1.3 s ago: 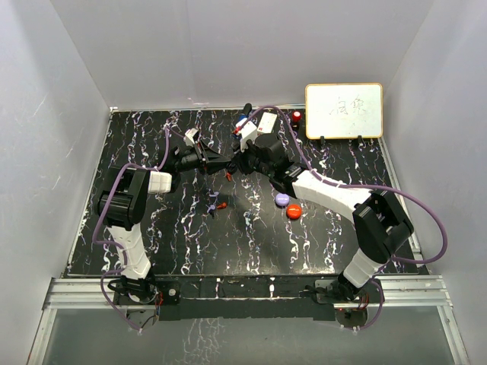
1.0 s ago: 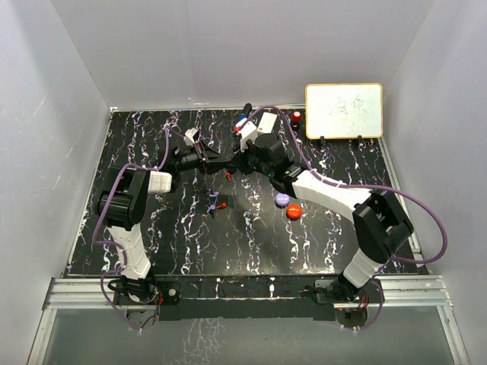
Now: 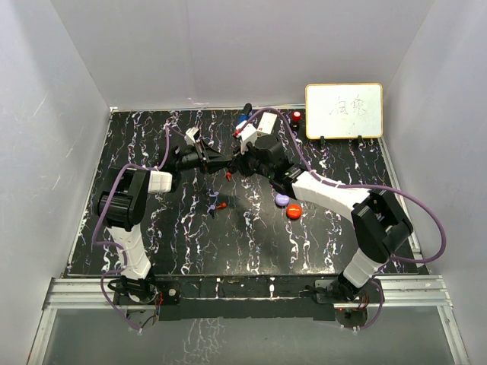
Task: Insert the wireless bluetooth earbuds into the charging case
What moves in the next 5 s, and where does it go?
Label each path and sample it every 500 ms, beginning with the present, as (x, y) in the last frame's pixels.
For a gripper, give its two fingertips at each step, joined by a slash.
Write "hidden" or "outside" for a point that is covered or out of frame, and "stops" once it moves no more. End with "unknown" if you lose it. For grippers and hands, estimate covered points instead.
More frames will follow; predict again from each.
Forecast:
robot's right gripper: (233, 162)/(236, 160) (233, 162)/(236, 160) (233, 161)/(236, 159) (232, 163)/(235, 161) (232, 163)/(235, 160) (231, 161)/(234, 159) (229, 159)/(235, 154) (230, 161)/(244, 152) (235, 159)/(250, 151) (237, 163)/(251, 155) (237, 166)/(252, 158)

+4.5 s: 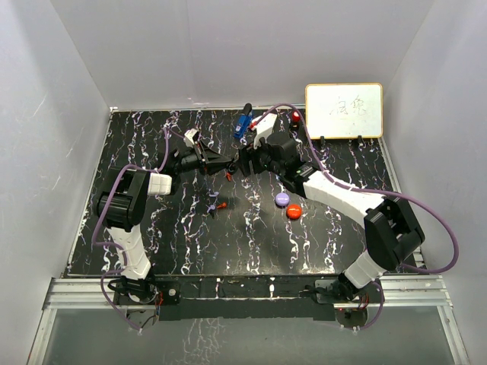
black charging case: (232, 166) (232, 165) (232, 165) (232, 164) (232, 165) (232, 165) (232, 166) (233, 167) (229, 166) (211, 167) (201, 168)
robot's left gripper: (231, 164)/(231, 160) (231, 163)/(231, 160) (231, 163)/(231, 160) (231, 162)/(231, 159) (231, 162)/(231, 159) (231, 163)/(231, 160) (231, 164)/(231, 161) (232, 164)/(232, 161) (232, 163)/(232, 160) (206, 166)/(206, 162) (190, 163)/(190, 160)
robot's right gripper: (237, 163)/(251, 154) (237, 165)/(252, 157) (237, 169)/(251, 161) (237, 169)/(251, 161) (236, 168)/(251, 159) (236, 167)/(251, 159) (235, 166)/(250, 158) (235, 166)/(249, 158) (238, 154)/(254, 147) (224, 182)/(236, 175) (209, 216)/(218, 209)

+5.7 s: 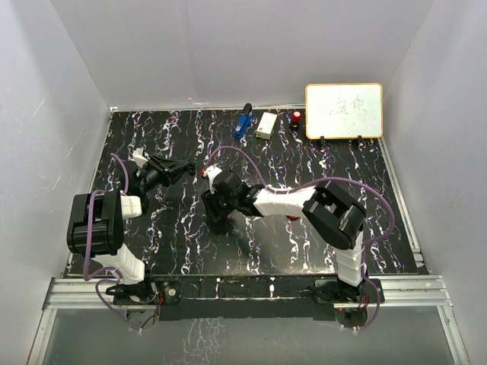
black charging case: (192, 169) (191, 169) (189, 170) (189, 170) (189, 170) (189, 170) (195, 168) (217, 166) (224, 166) (229, 166) (230, 167)
black earbud: hidden hidden hidden hidden hidden hidden (223, 176) (232, 163) (231, 167) stops
robot's left gripper: (188, 166)/(187, 162) (187, 167)/(187, 163) (185, 166)/(185, 163) (185, 167)/(185, 163) (185, 167)/(185, 164) (186, 167)/(185, 164) (192, 165)/(192, 162) (215, 163)/(215, 160) (224, 163)/(224, 159) (228, 165)/(227, 162) (231, 167)/(231, 164)
robot's right gripper: (207, 216)/(216, 210) (206, 215)/(214, 209) (206, 215)/(213, 209) (209, 213)/(214, 209) (211, 211)/(215, 209) (212, 210)/(214, 208) (222, 177)/(224, 175) (233, 162)/(235, 159) (232, 169)/(233, 166) (230, 170)/(232, 167) (229, 166)/(231, 163)

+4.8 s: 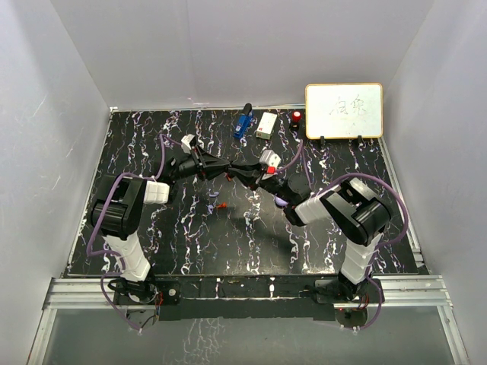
robot's left gripper: (230, 167)/(230, 163) (231, 168)/(231, 164) (232, 167)/(231, 164) (232, 167)/(231, 163) (232, 166)/(231, 162) (233, 167)/(233, 163) (233, 167)/(233, 163) (234, 167)/(233, 163) (234, 164)/(233, 161) (233, 167)/(233, 163) (228, 155)/(229, 151)
robot's right gripper: (229, 167)/(231, 164) (229, 166)/(231, 163) (229, 166)/(231, 163) (230, 166)/(232, 163) (230, 166)/(231, 163) (230, 166)/(232, 163) (232, 167)/(234, 164) (233, 167)/(235, 164) (234, 169)/(239, 162) (248, 149)/(256, 143) (246, 162)/(260, 156)

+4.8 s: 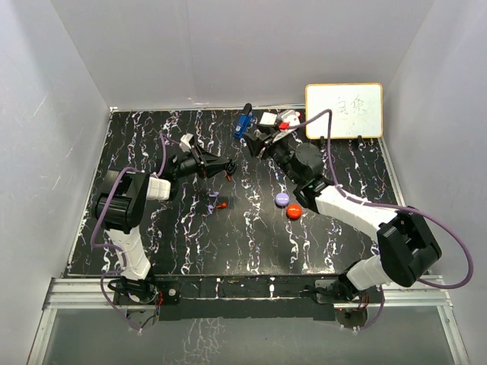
black charging case: (231, 167) (234, 155) (237, 150) (238, 148) (241, 150) (237, 150) (226, 150) (214, 158) (210, 163) stops
robot's left gripper: (229, 165)/(229, 161) (229, 149)/(229, 146) (234, 148)/(234, 144) (236, 146)/(236, 142) (239, 148)/(239, 144) (239, 150)/(239, 146) (220, 150)/(220, 147) (207, 157)/(207, 153) (203, 164)/(205, 156) (196, 166)/(200, 154) (189, 154)/(196, 143)
robot's right gripper: (243, 134)/(256, 127) (244, 172)/(259, 165) (239, 170)/(253, 165) (237, 169)/(252, 164) (235, 158)/(251, 153) (239, 153)/(256, 149) (251, 158)/(271, 154) (258, 164)/(278, 161) (264, 185)/(284, 183) (271, 192)/(291, 191) (274, 202)/(292, 201)

